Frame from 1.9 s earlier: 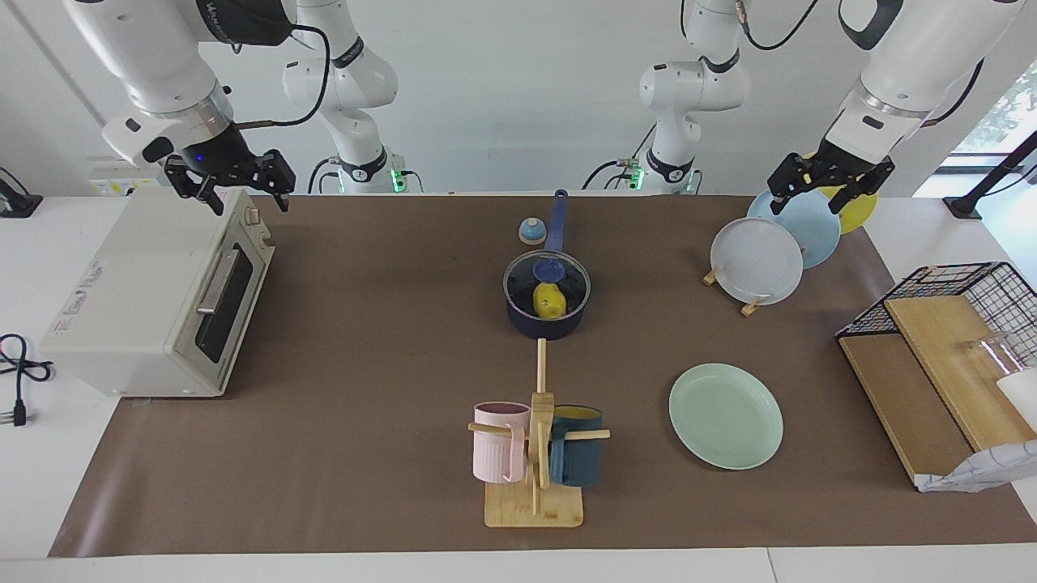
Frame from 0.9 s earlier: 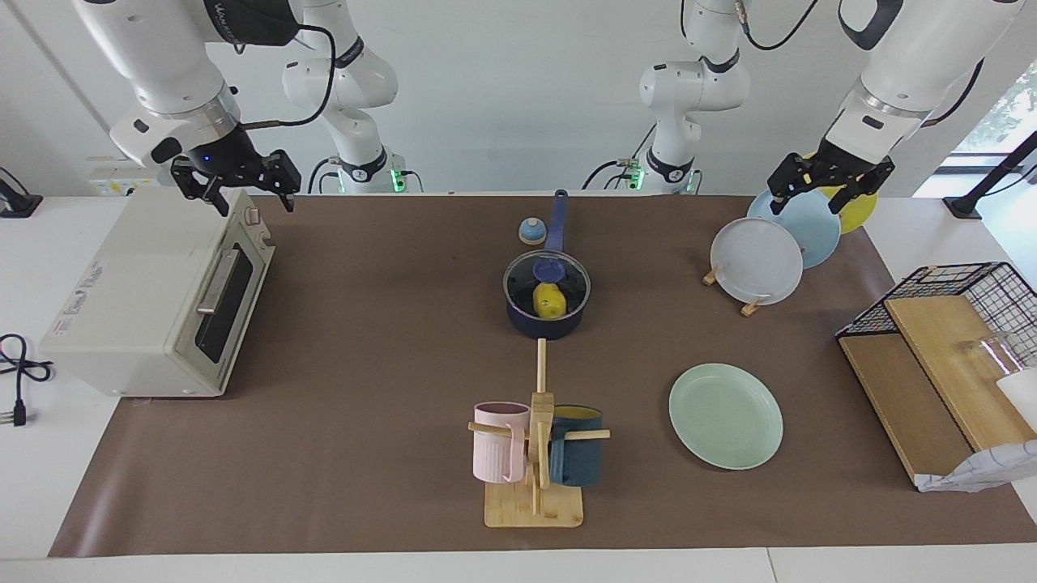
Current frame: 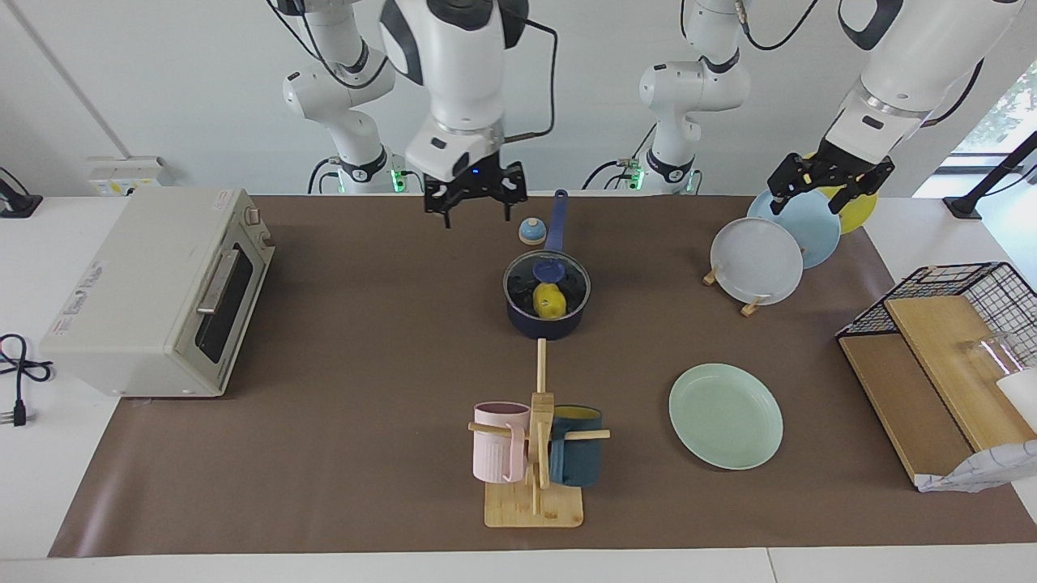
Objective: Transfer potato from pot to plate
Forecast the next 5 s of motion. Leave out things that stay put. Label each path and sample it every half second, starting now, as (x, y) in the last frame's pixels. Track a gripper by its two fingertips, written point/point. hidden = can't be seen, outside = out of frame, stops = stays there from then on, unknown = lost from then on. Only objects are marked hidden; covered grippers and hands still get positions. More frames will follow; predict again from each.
glass lid with blue knob: (546, 283) (546, 283) (546, 283) (546, 283) (546, 284) (547, 285) (548, 285) (469, 298) (350, 323) (326, 339) (322, 338)
robot's left gripper: (779, 210)/(834, 208) (779, 210)/(834, 208) (779, 210)/(834, 208) (779, 210)/(834, 208) (779, 210)/(834, 208) (779, 210)/(834, 208) (780, 210)/(834, 208) (777, 224)/(833, 223) (600, 240)/(652, 238) (524, 265)/(569, 261) (523, 274)/(566, 270)
robot's right gripper: (448, 225)/(502, 219) (532, 261)/(581, 255) (530, 281)/(574, 276) (530, 276)/(572, 269) (531, 279)/(571, 272) (535, 280)/(566, 274) (533, 280)/(563, 275) (464, 295)/(496, 286) (323, 323)/(356, 310) (306, 339)/(338, 328) (302, 336)/(333, 325)

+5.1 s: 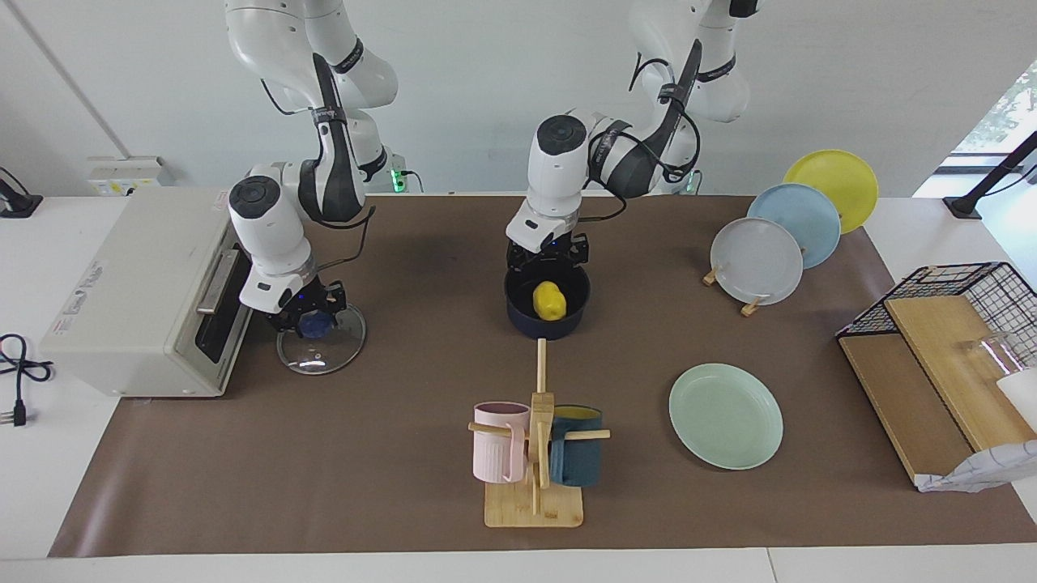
yellow potato: (549, 301) (549, 301) (549, 301) (549, 301) (549, 301) (549, 301) (549, 301) (551, 301) (550, 291) (577, 294) (635, 324)
robot's left gripper: (523, 276)/(566, 273) (524, 278)/(566, 275) (517, 272)/(558, 266) (517, 275)/(557, 267) (524, 286)/(564, 277) (527, 294)/(566, 286) (531, 296)/(564, 289) (535, 296)/(558, 291) (533, 285)/(558, 279) (557, 286)/(583, 280) (616, 317)/(644, 312)
robot's right gripper: (302, 335)/(333, 325) (269, 311)/(320, 293) (244, 218)/(307, 207) (245, 214)/(307, 205) (243, 208)/(305, 199) (245, 206)/(307, 197) (244, 203)/(304, 195) (242, 203)/(303, 196) (239, 204)/(300, 198) (227, 204)/(287, 199) (226, 204)/(286, 199)

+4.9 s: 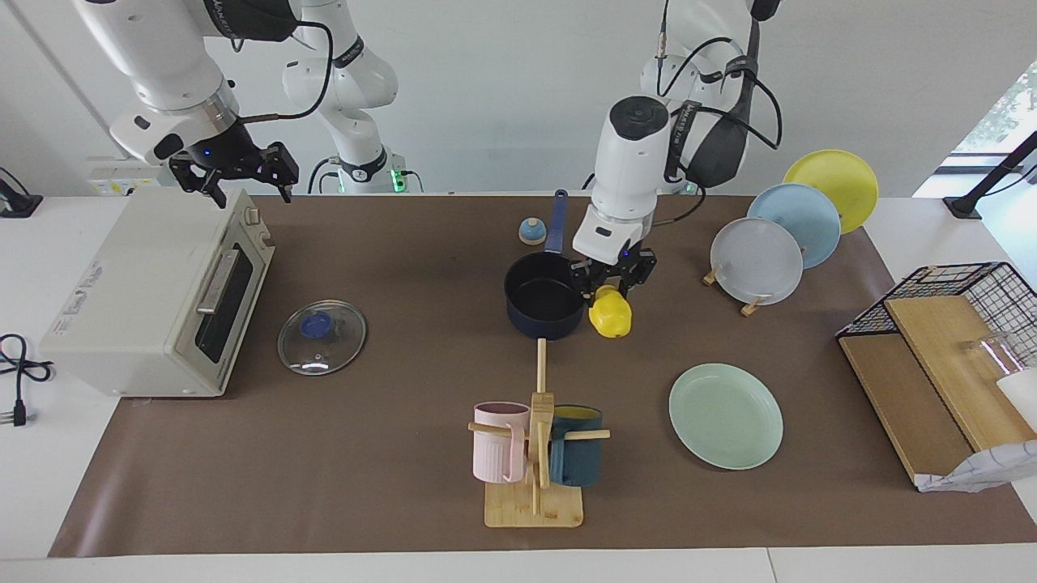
yellow potato: (609, 313) (717, 361) (737, 395) (737, 410) stops
robot's left gripper: (597, 307)/(625, 302) (697, 347)/(727, 346) (716, 387)/(744, 387) (720, 401)/(748, 401) (725, 397)/(774, 398) (773, 301)/(828, 299) (783, 219)/(838, 216) (765, 219)/(820, 216) (753, 209)/(806, 209) (758, 204)/(812, 204) (761, 205)/(815, 203)

